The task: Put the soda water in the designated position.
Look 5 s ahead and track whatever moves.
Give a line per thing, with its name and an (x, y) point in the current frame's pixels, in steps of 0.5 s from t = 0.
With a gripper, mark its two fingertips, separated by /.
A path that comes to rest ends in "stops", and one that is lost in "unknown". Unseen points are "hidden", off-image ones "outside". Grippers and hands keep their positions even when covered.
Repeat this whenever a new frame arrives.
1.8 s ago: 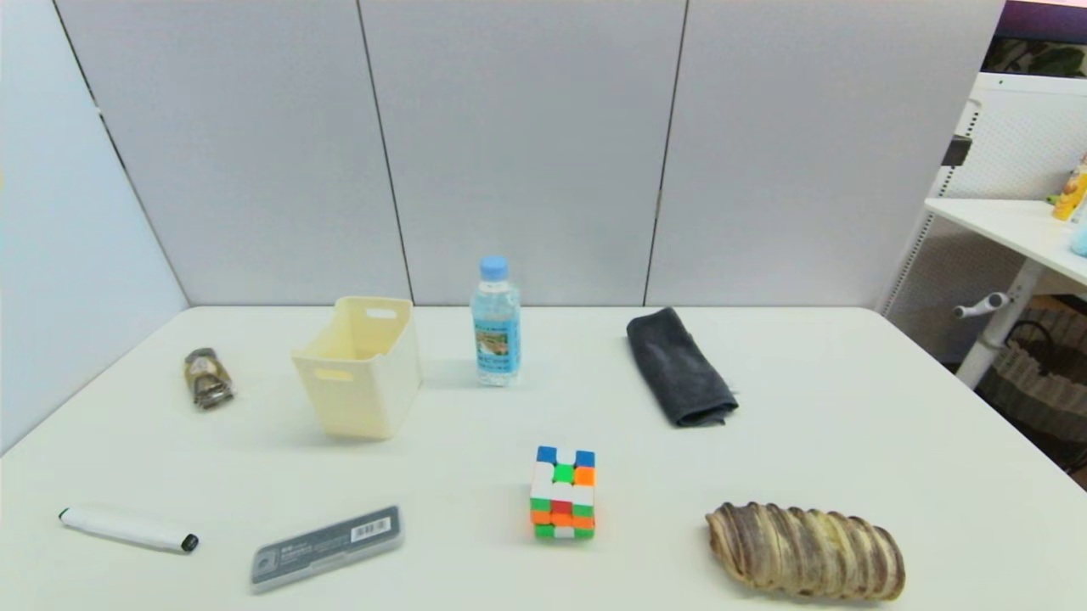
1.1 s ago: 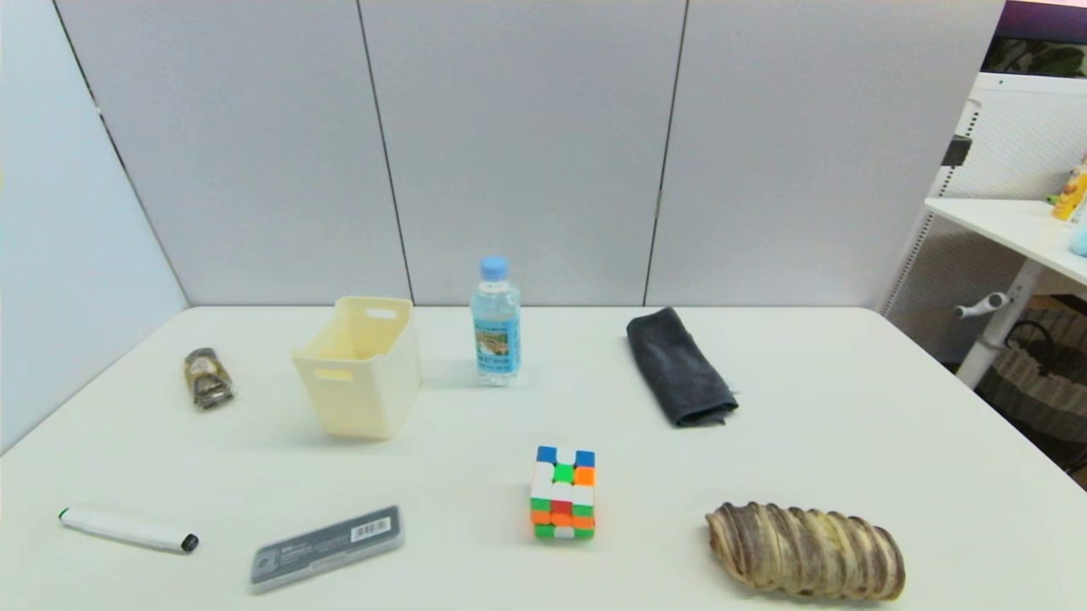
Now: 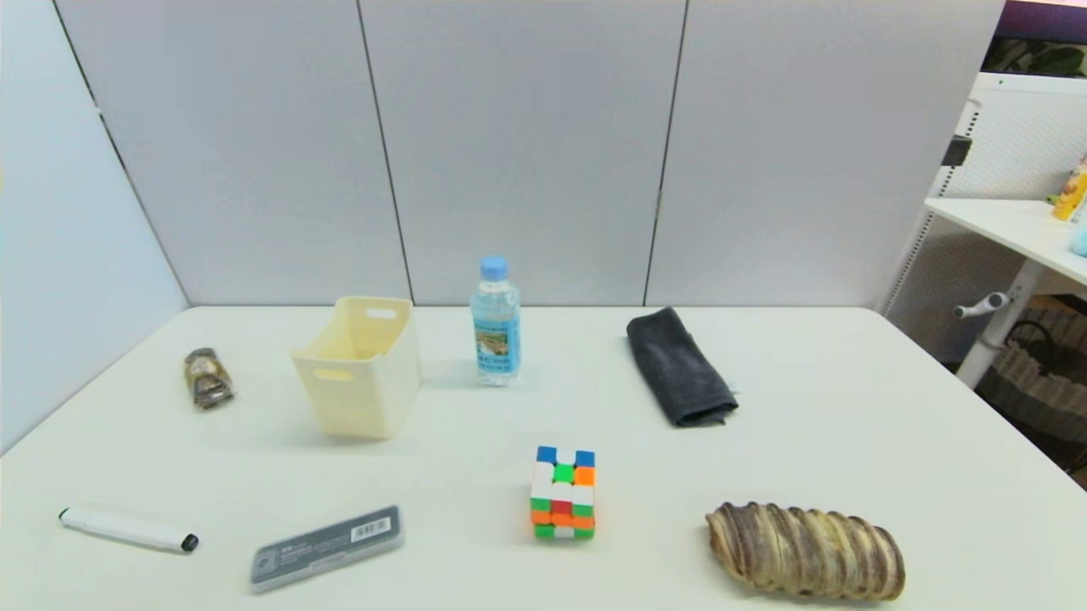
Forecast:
robot's left gripper: outside outside outside/(77, 377) (276, 212)/(368, 254) (439, 265)/(524, 289) (462, 292)/(545, 301) (462, 301)/(536, 304) (454, 300)/(525, 301) (467, 297)/(535, 299) (469, 295)/(536, 296) (482, 296)/(519, 297)

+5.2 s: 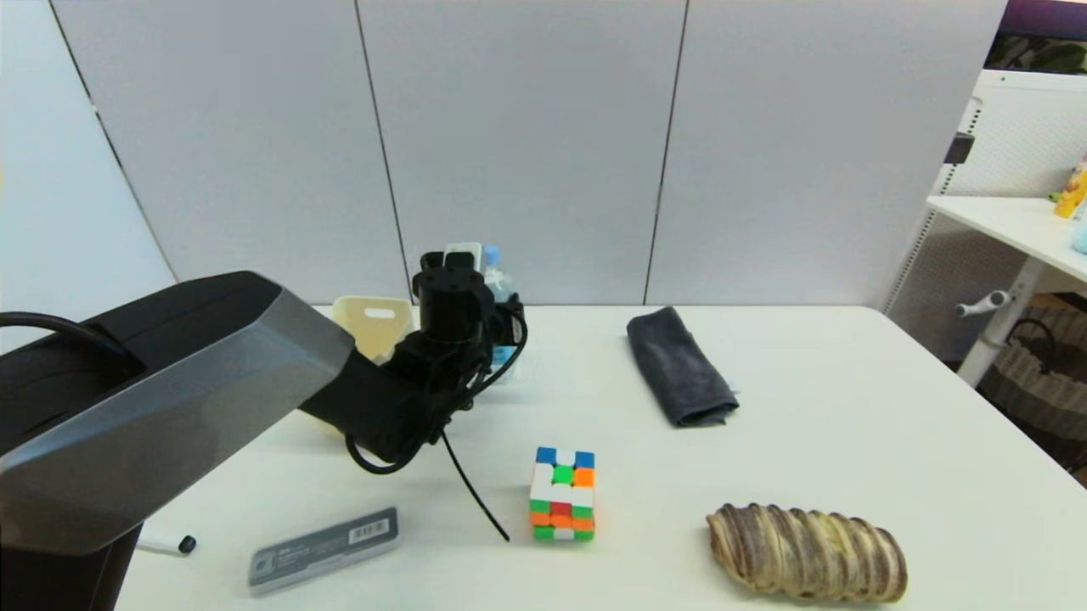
clear water bottle with blue cap and label: (493, 316) (397, 231) (302, 146) (222, 90) (203, 152) (184, 214) (177, 262) (205, 281) (227, 314) (243, 335) (257, 340)
robot's left gripper: (485, 297)/(517, 298) (483, 271)/(516, 272) (404, 168)/(446, 170) (134, 13)/(205, 21) (51, 85)/(127, 93) (113, 184)/(173, 185) (159, 240)/(211, 240) (189, 249)/(237, 250) (216, 297)/(259, 297) (233, 315)/(274, 315) (247, 314)/(285, 314)

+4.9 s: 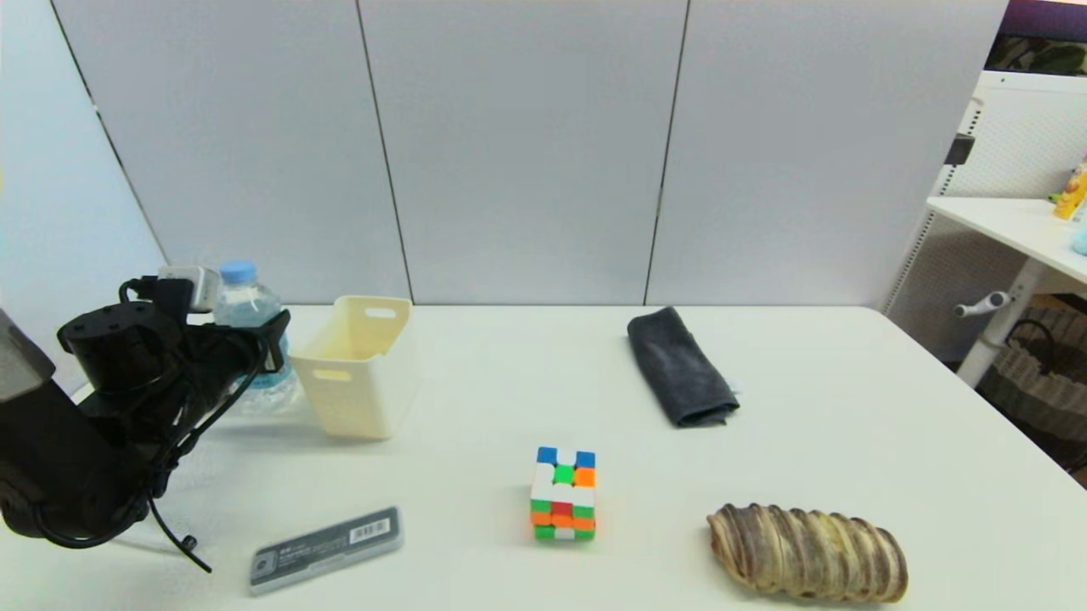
robot's left gripper: (246, 314)/(284, 314) (243, 313)/(294, 313) (232, 308)/(301, 308) (190, 242)/(277, 244) (40, 166)/(180, 178) outside/(109, 363) outside/(73, 593) outside outside outside outside

